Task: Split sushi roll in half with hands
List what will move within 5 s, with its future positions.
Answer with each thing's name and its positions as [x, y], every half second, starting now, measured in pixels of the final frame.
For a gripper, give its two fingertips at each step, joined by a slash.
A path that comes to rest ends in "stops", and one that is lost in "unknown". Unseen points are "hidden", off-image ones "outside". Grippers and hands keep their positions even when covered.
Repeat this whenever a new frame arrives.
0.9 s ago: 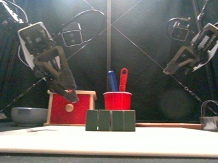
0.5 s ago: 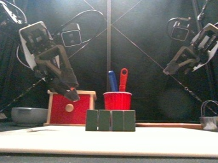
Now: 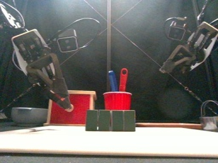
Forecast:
green toy sushi roll half: [98, 120] [98, 120] [98, 120] [99, 120] [99, 120] [99, 120] [98, 120] [100, 119] [101, 118] [98, 120] [94, 120]
green toy sushi roll half: [124, 121] [124, 121] [124, 121] [124, 121] [124, 121] [124, 121] [123, 120] [125, 119] [129, 119] [136, 120] [140, 119]
left gripper: [67, 98]/[69, 110] [82, 108]/[82, 113] [92, 115]/[89, 116] [93, 117]/[91, 117] [94, 118]/[93, 117] [95, 118]/[93, 117] [94, 118]/[93, 117] [95, 117]/[93, 117] [95, 117]/[94, 117] [92, 118]/[92, 117] [88, 118]/[88, 117]
right gripper: [160, 70]/[164, 72] [154, 80]/[157, 81] [146, 90]/[148, 91] [136, 101]/[139, 102] [128, 111]/[131, 112] [129, 116]/[130, 115] [128, 118]/[129, 117] [131, 118]/[131, 117] [135, 117]/[134, 117] [141, 117]/[140, 116] [146, 116]/[144, 116]

